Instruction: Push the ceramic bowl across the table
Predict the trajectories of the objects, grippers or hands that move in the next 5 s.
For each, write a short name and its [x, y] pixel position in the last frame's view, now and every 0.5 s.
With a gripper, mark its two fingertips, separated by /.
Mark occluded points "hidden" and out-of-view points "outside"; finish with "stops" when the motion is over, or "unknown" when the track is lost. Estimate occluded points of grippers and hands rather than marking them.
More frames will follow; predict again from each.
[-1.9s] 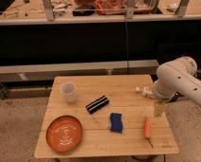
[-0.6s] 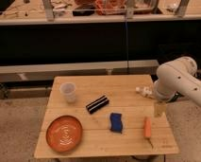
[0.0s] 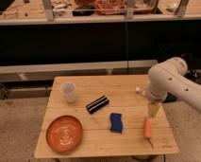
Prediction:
robot's right gripper: [149, 118]/[142, 95] [136, 119]/[129, 97] [124, 122]/[117, 100] [112, 127]/[103, 106] [102, 134]/[91, 113] [99, 139]/[88, 119] [95, 142]/[83, 122] [92, 145]/[80, 125] [91, 145]/[79, 126] [91, 144]/[79, 126] [88, 140]/[82, 130]

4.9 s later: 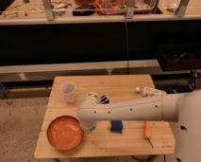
orange ceramic bowl: [65, 133] [66, 132] [63, 133] [62, 133] [60, 134] [60, 134] [59, 135] [59, 135] [58, 136] [57, 136] [57, 136]
robot's right gripper: [89, 142]/[81, 129] [86, 136]/[83, 132] [83, 134]/[82, 133] [81, 134]/[80, 133] [80, 133]/[79, 132] [79, 133]/[78, 132] [79, 133]/[78, 132] [78, 133]/[77, 132] [77, 133]/[76, 132] [77, 133]/[76, 132] [76, 133]/[75, 132]

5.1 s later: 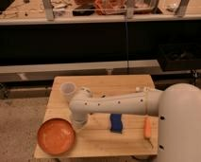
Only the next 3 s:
orange ceramic bowl: [56, 136] [56, 137] [54, 139] stops

